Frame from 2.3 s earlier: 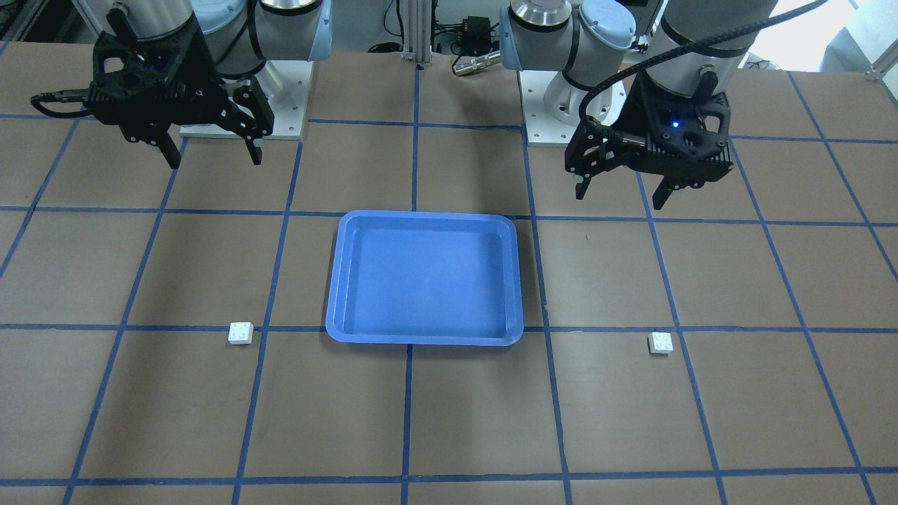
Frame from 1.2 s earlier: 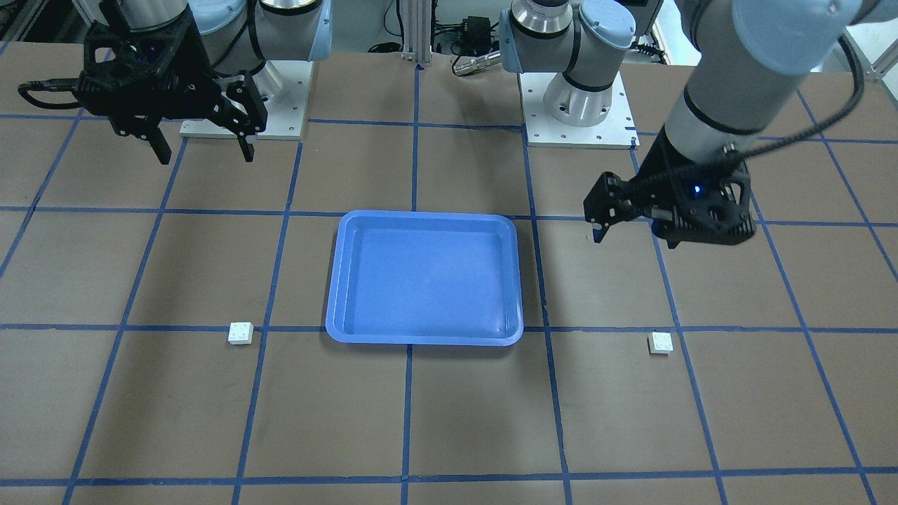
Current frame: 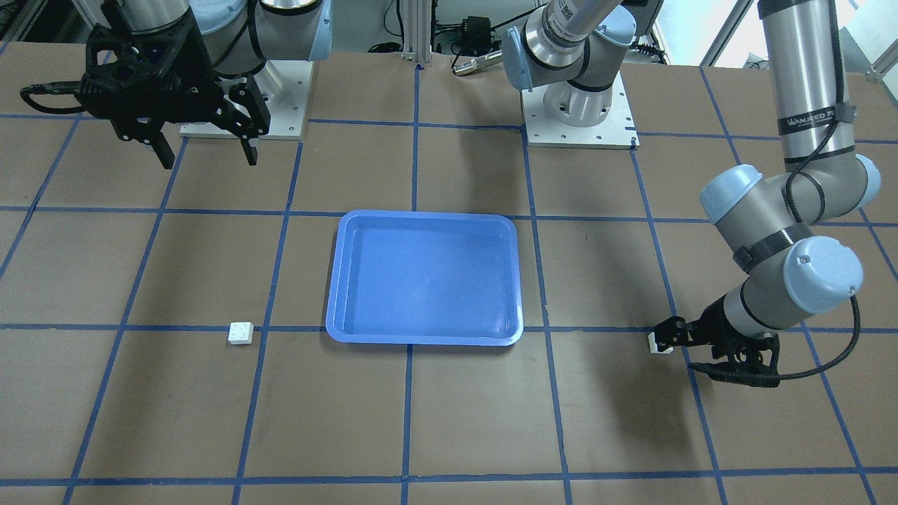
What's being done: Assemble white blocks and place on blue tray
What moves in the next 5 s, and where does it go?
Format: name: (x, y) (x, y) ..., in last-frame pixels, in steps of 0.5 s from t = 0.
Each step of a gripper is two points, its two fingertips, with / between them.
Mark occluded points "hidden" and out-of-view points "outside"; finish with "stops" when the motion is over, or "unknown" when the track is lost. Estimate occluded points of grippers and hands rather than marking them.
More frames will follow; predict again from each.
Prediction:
small white block: (661, 342) (661, 342) (661, 342) (650, 339) (610, 328) hidden hidden hidden hidden (420, 286) (420, 286)
small white block: (240, 332) (240, 332) (240, 332) (240, 332) (240, 332) (240, 332) (240, 332) (240, 332) (240, 332) (240, 332) (291, 316)
robot's left gripper: (705, 349)/(656, 342) (682, 346)/(639, 339) (670, 345)/(643, 340) (664, 342)/(646, 340) (599, 327)/(580, 325) (485, 289)/(465, 289) (442, 270)/(423, 272) (432, 285)/(414, 286) (436, 284)/(404, 286) (459, 288)/(410, 290) (490, 289)/(448, 290)
robot's right gripper: (255, 164)/(179, 170) (251, 164)/(176, 191) (220, 171)/(167, 219) (205, 181)/(170, 234) (205, 218)/(184, 270) (218, 275)/(208, 325) (226, 299)/(221, 348) (239, 306)/(234, 353) (245, 314)/(243, 349) (245, 323)/(244, 342) (285, 310)/(282, 330)

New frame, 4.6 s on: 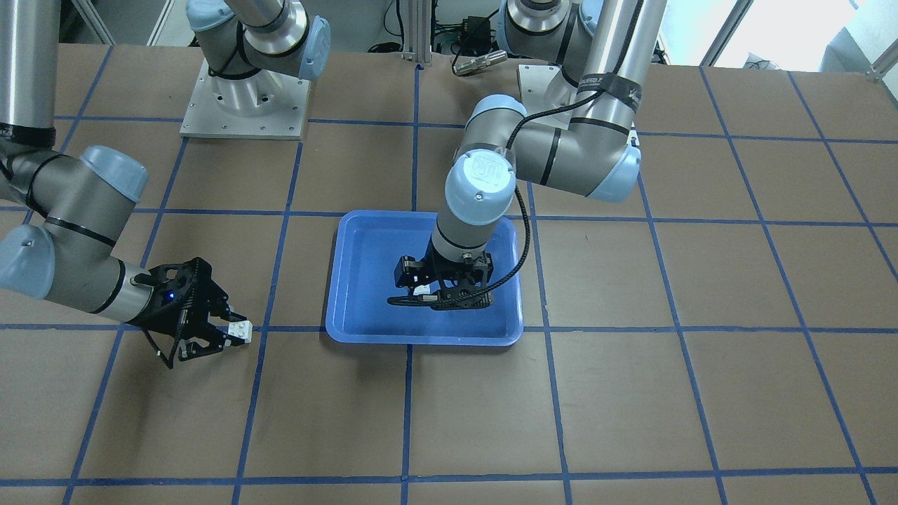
small white block: (240, 332) (297, 314) (353, 296) (375, 289) (387, 287) (393, 287) (397, 289) (401, 290) stops
robot's left gripper: (464, 289)/(415, 291) (490, 288)/(449, 290) (461, 283)/(455, 284) (445, 279)/(444, 279) (441, 282)/(441, 282) stops
robot's right gripper: (246, 323)/(244, 342) (291, 308)/(289, 327) (357, 284)/(356, 303) (382, 274)/(380, 291) (394, 277)/(393, 294) (402, 280)/(400, 297) (404, 280)/(403, 296) (406, 282)/(404, 299) (406, 281)/(405, 298) (409, 278)/(408, 295) (410, 269)/(407, 301)

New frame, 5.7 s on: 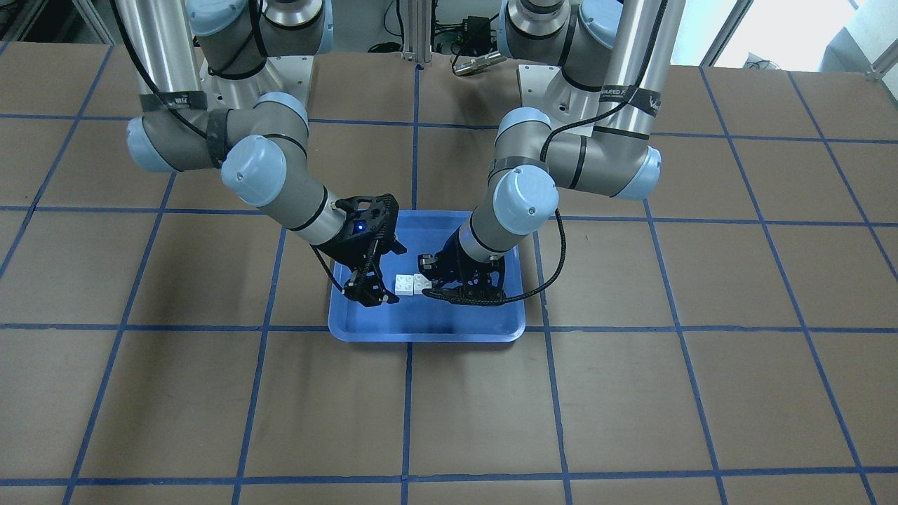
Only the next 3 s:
robot's left gripper: (435, 284)/(435, 284) (446, 290)/(445, 290) (512, 260)/(512, 260) (605, 210)/(598, 210) (643, 200)/(602, 200) (663, 198)/(592, 197) (666, 205)/(594, 201)
robot's right gripper: (399, 242)/(390, 290) (359, 212)/(339, 267) (313, 142)/(276, 194) (284, 108)/(238, 154) (282, 110)/(217, 140) (237, 126)/(160, 137) (223, 145)/(144, 155)

